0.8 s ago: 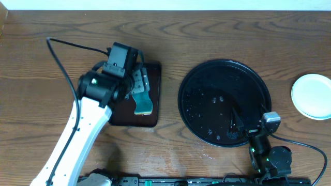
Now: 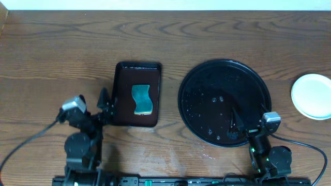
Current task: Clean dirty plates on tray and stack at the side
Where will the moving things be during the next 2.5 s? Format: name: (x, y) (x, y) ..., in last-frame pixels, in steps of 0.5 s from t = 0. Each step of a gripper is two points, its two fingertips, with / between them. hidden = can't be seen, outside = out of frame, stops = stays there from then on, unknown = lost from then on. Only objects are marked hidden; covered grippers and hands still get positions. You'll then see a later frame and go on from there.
robot's left gripper: (83, 95)/(105, 89) (87, 105)/(107, 100) (91, 108)/(110, 103) stops

